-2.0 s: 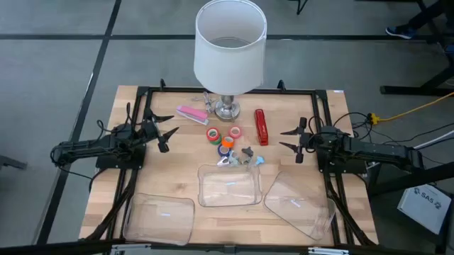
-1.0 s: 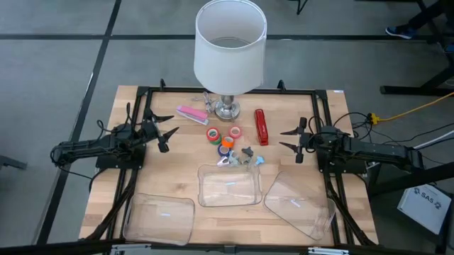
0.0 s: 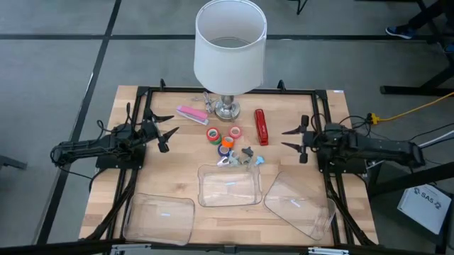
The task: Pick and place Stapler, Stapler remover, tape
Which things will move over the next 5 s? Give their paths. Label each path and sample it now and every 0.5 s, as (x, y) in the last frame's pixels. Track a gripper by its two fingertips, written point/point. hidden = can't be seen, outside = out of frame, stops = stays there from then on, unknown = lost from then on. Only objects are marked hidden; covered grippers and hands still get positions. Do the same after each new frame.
red stapler: (261, 127) (261, 127) (261, 127) (261, 127) (261, 127) (261, 127) (261, 127) (261, 127) (261, 127) (265, 123) (270, 113)
robot's right gripper: (281, 143)/(282, 134) (288, 166)/(285, 157) (275, 177)/(270, 169) (258, 164)/(256, 155) (253, 143)/(255, 136) (260, 130)/(265, 125) (259, 128)/(266, 125) (260, 129)/(266, 126) (259, 130)/(265, 127) (262, 125)/(267, 123) (268, 116)/(274, 114)

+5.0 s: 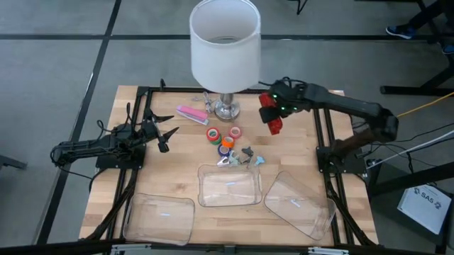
red stapler: (270, 113) (279, 136) (280, 163) (301, 197) (310, 198) (303, 197) (299, 196) (297, 196) stops
robot's right gripper: (268, 116)/(274, 114) (278, 137)/(284, 135) (280, 165)/(284, 162) (300, 197)/(304, 194) (309, 201)/(313, 195) (302, 199)/(306, 194) (300, 198)/(304, 192) (302, 203)/(307, 195) (293, 195)/(297, 189) (266, 174)/(267, 167) (246, 157)/(246, 149)

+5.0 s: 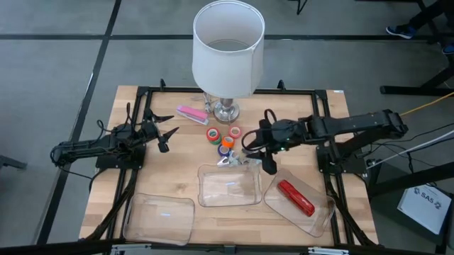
orange tape roll: (228, 142) (228, 142) (228, 142) (228, 142) (228, 142) (227, 142) (227, 142) (228, 142) (228, 141) (232, 144) (240, 160)
robot's right gripper: (246, 157)/(246, 149) (230, 155)/(229, 146) (223, 141)/(224, 134) (231, 142)/(233, 135) (229, 143)/(231, 137) (226, 147)/(227, 141) (228, 148)/(230, 143) (230, 147)/(230, 147) (229, 144)/(229, 143) (234, 147)/(234, 147) (243, 164)/(243, 163)

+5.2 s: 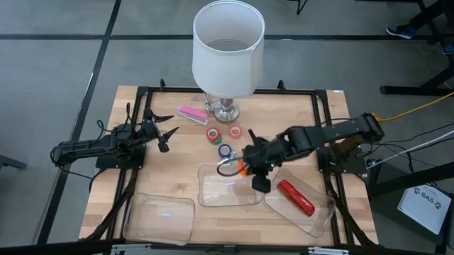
orange tape roll: (244, 169) (243, 178) (241, 180) stops
robot's right gripper: (247, 173)/(247, 172) (244, 183)/(244, 182) (242, 188)/(242, 188) (246, 183)/(246, 182) (241, 181)/(241, 175) (219, 166)/(219, 156) (204, 146)/(205, 136) (200, 156)/(201, 146) (191, 155)/(192, 145) (199, 140)/(201, 131) (210, 147)/(210, 138)

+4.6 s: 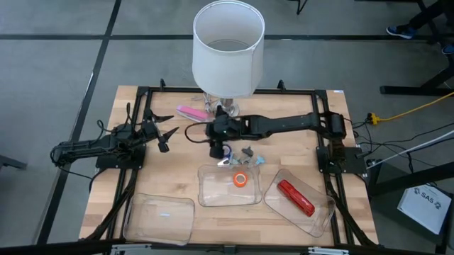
red tape roll: hidden hidden hidden hidden (202, 171) hidden hidden hidden (239, 179) (232, 176) (230, 177)
robot's right gripper: (204, 140)/(206, 131) (211, 146)/(211, 138) (214, 141)/(214, 137) (211, 139)/(211, 138) (200, 162)/(200, 160) (216, 193)/(216, 191) (231, 191)/(231, 189) (236, 187)/(237, 186) (238, 182)/(239, 181) (234, 177)/(236, 173) (226, 176)/(227, 172)

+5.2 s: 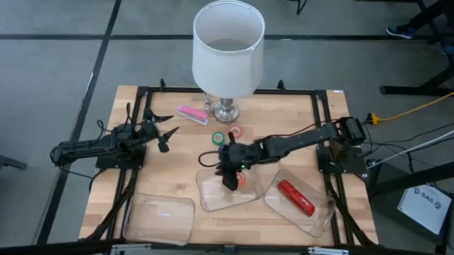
pink tape roll: (235, 132) hidden hidden hidden hidden hidden hidden (210, 142) (212, 167) hidden hidden
robot's right gripper: (216, 174)/(217, 169) (205, 148)/(207, 142) (221, 133)/(224, 129) (226, 137)/(229, 134) (232, 136)/(235, 132) (234, 138)/(236, 134) (232, 137)/(233, 136) (214, 138)/(215, 137) (207, 173)/(207, 171) (230, 185)/(230, 183) (238, 180)/(240, 177)

